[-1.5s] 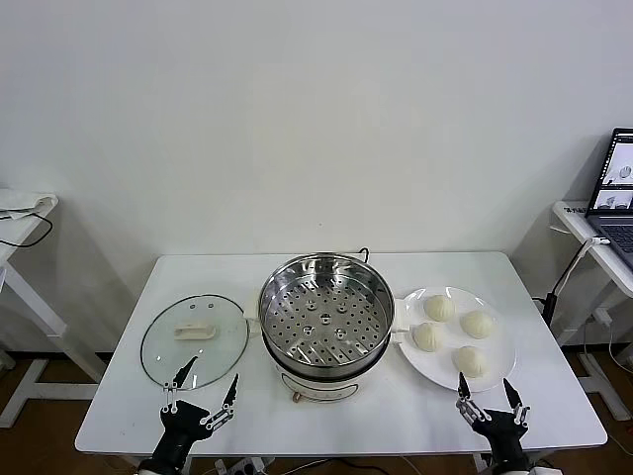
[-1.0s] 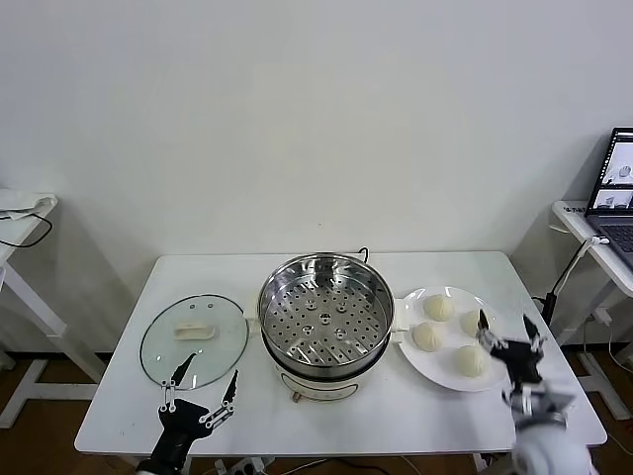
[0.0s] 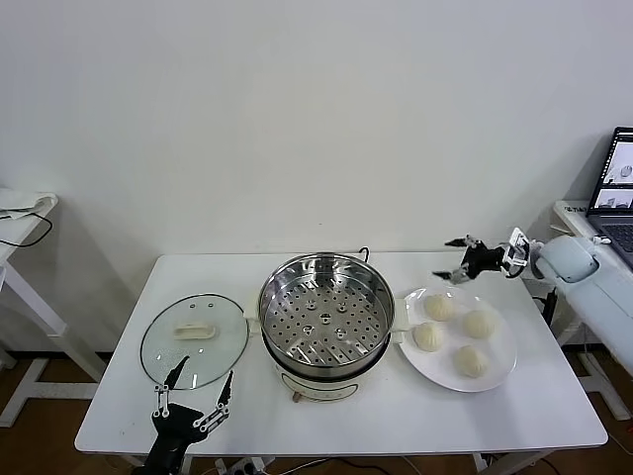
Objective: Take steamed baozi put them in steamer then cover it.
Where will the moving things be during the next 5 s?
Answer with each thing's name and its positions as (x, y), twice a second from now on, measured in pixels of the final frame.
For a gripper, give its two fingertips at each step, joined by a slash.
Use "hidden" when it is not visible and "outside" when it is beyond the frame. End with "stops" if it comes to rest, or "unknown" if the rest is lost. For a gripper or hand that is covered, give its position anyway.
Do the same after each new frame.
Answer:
white baozi: (439, 307) (439, 307) (438, 307) (438, 307) (409, 272) (380, 237) (338, 272) (326, 292) stops
robot's left gripper: (185, 354)/(231, 369) (183, 359)/(229, 373) (182, 363)/(228, 376) (175, 361)/(221, 374) (170, 356)/(217, 368) (175, 357)/(222, 369) (175, 358)/(223, 370) (174, 360)/(221, 372) stops
robot's right gripper: (450, 260)/(445, 291) (456, 281)/(464, 312) (443, 288)/(454, 318) (441, 295)/(449, 317) (431, 269)/(442, 288) (360, 231)/(383, 247) (326, 272)/(355, 278) (313, 286)/(343, 291) (317, 274)/(353, 284) (397, 259)/(421, 290) (430, 307)/(443, 340)

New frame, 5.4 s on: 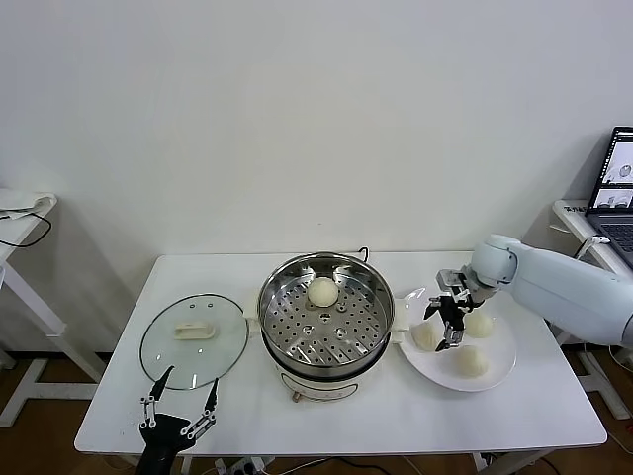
white baozi: (428, 336) (426, 335) (427, 318) (404, 277) (355, 296) (305, 314) (287, 322) stops
robot's right gripper: (429, 318)/(439, 350) (427, 323)/(434, 348) (431, 303)/(439, 327) (383, 255)/(394, 280) (307, 286)/(317, 313) (286, 304)/(295, 330) (287, 301)/(298, 336) (360, 258)/(375, 294) (458, 297)/(474, 332) (474, 334)/(488, 369) (467, 345)/(479, 375)

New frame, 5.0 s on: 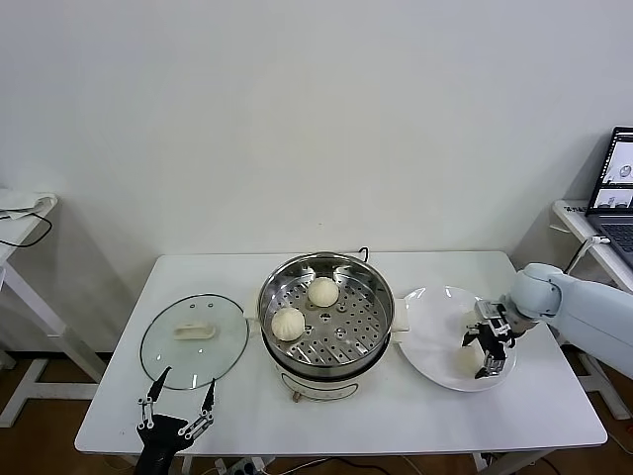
white baozi: (471, 361) (459, 338) (413, 284) (369, 316) (332, 344) (327, 350) stops
robot's right gripper: (467, 345)/(479, 375) (456, 324)/(469, 351) (385, 259)/(411, 279) (328, 312)/(361, 314) (318, 350)/(350, 344) (311, 356)/(350, 347) (325, 298)/(365, 307) (430, 251)/(451, 283) (470, 285)/(483, 316) (470, 302)/(479, 332) (474, 310)/(480, 335)

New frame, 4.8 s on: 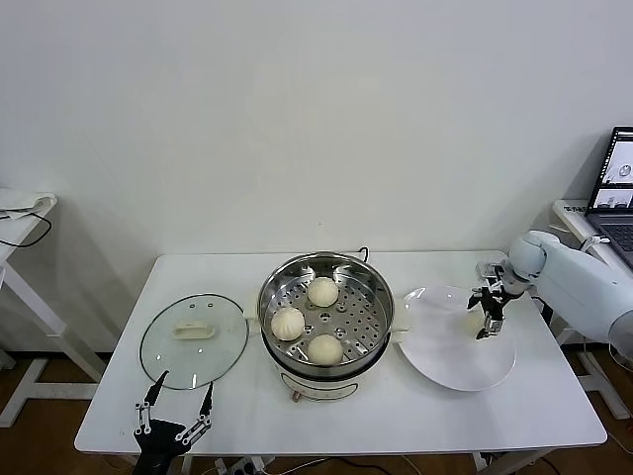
white baozi: (478, 324) (469, 304) (460, 284) (387, 268) (360, 303) (356, 315) stops
robot's left gripper: (165, 369)/(212, 380) (165, 369)/(213, 380) (170, 365)/(217, 376) (172, 360)/(219, 372) (166, 357)/(214, 368) (162, 358)/(211, 369) (161, 358)/(210, 369) (160, 351)/(209, 362) (158, 311)/(204, 326) (172, 308)/(198, 330) (170, 306)/(182, 329)
robot's right gripper: (474, 307)/(481, 337) (477, 311)/(482, 330) (454, 272)/(461, 293) (379, 263)/(392, 286) (355, 296)/(367, 319) (351, 306)/(362, 328) (349, 301)/(364, 333) (334, 262)/(347, 300) (380, 170)/(353, 203) (469, 223)/(430, 231) (492, 286)/(453, 285)

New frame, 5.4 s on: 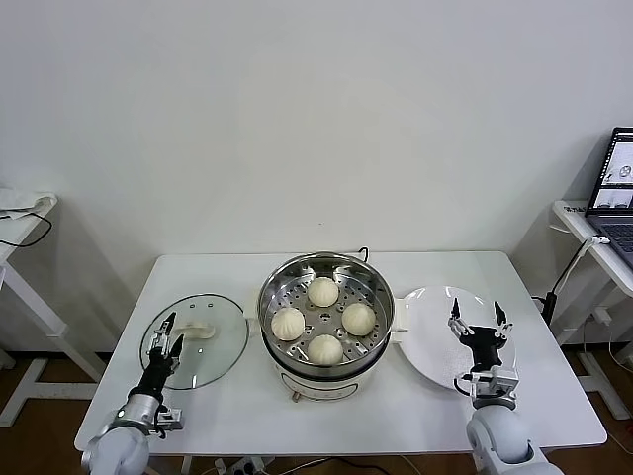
glass lid with white handle: (194, 341) (194, 341) (194, 341) (194, 341) (186, 338) (170, 311) (221, 286) (289, 290) (328, 304) (328, 307) (327, 309)
robot's left gripper: (174, 310)/(183, 332) (182, 304)/(189, 326) (186, 301)/(193, 321) (191, 310)/(193, 316) (190, 313)/(191, 316) (154, 280)/(156, 284) (193, 237)/(196, 241) (294, 248)/(297, 253) (325, 257)/(326, 261) (330, 263)/(331, 267) (328, 265)/(328, 269)
robot's right gripper: (498, 301)/(459, 297) (498, 311)/(458, 306) (496, 312)/(456, 307) (492, 312)/(453, 307) (486, 312)/(447, 308) (484, 311)/(445, 306) (486, 310)/(447, 305) (489, 308)/(449, 303) (485, 310)/(446, 304) stops

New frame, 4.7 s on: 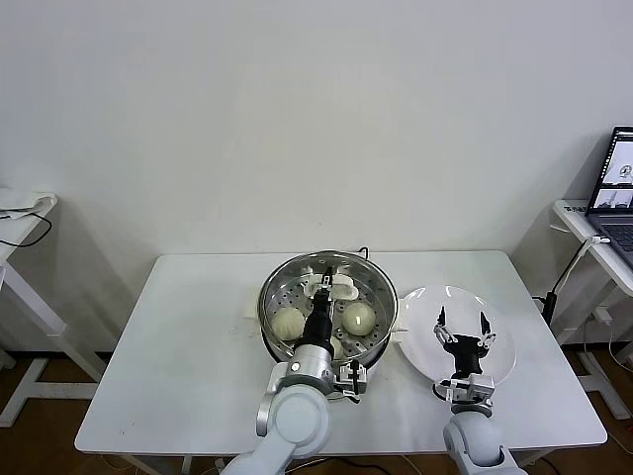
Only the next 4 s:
robot's left gripper: (330, 264)/(331, 268) (326, 266)/(326, 270) (325, 265)/(325, 274) (319, 262)/(321, 288) (266, 256)/(287, 288) (206, 259)/(245, 280) (182, 274)/(223, 287) (173, 281)/(215, 292) (170, 288)/(212, 299)
robot's right gripper: (484, 311)/(446, 306) (482, 311)/(444, 305) (481, 310)/(443, 305) (483, 307)/(444, 302) (488, 305)/(449, 301) (495, 313)/(455, 309) (493, 320)/(454, 315) stops

